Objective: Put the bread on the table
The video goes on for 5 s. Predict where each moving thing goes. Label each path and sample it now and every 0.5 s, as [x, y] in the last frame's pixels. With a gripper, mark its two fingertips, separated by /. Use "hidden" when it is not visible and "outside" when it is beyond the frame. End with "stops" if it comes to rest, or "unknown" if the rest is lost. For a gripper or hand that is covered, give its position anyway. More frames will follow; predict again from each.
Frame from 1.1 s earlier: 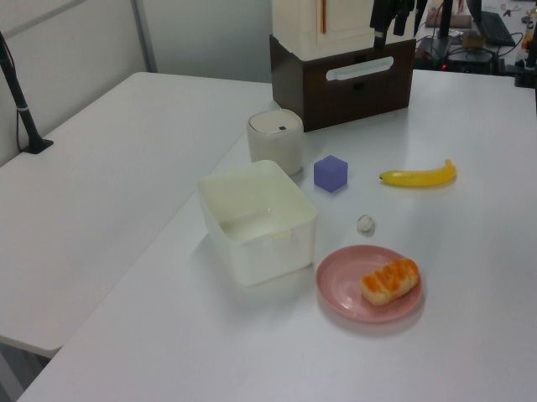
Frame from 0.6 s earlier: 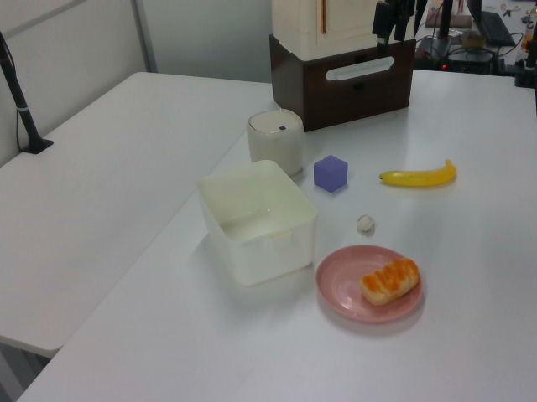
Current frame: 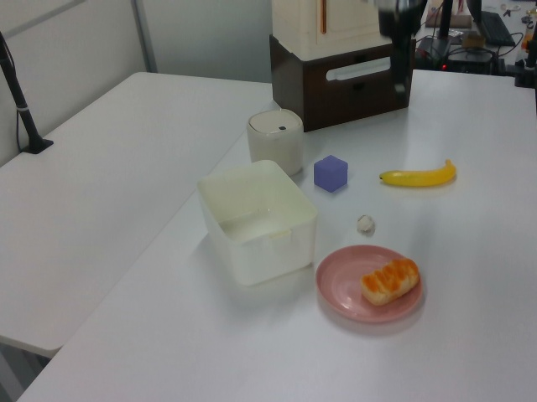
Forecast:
orange-topped bread: [390, 281] [390, 281] [390, 281] [390, 281] [390, 281] [371, 267] [387, 221] [401, 182] [418, 197] [430, 210] [430, 210]
gripper: [405, 80]/[401, 100] [420, 162]/[431, 195] [398, 217]/[396, 254] [407, 243]/[411, 284] [404, 249]/[408, 288] [379, 257]/[379, 264] [393, 213]/[393, 214] [408, 174]/[408, 175] [420, 179]/[424, 187] [399, 98]/[397, 127] [401, 29]/[382, 45]

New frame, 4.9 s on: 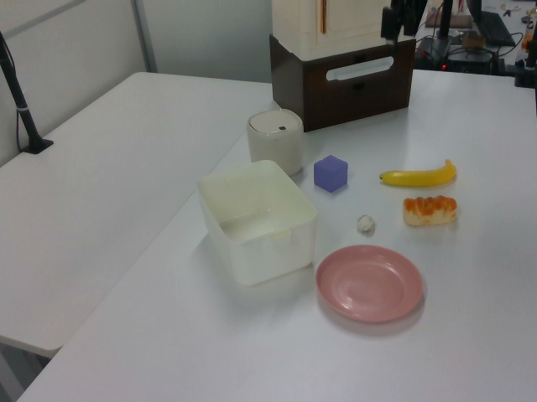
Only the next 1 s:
gripper: [407, 36]/[391, 55] [392, 32]/[369, 44] [395, 35]/[374, 48]

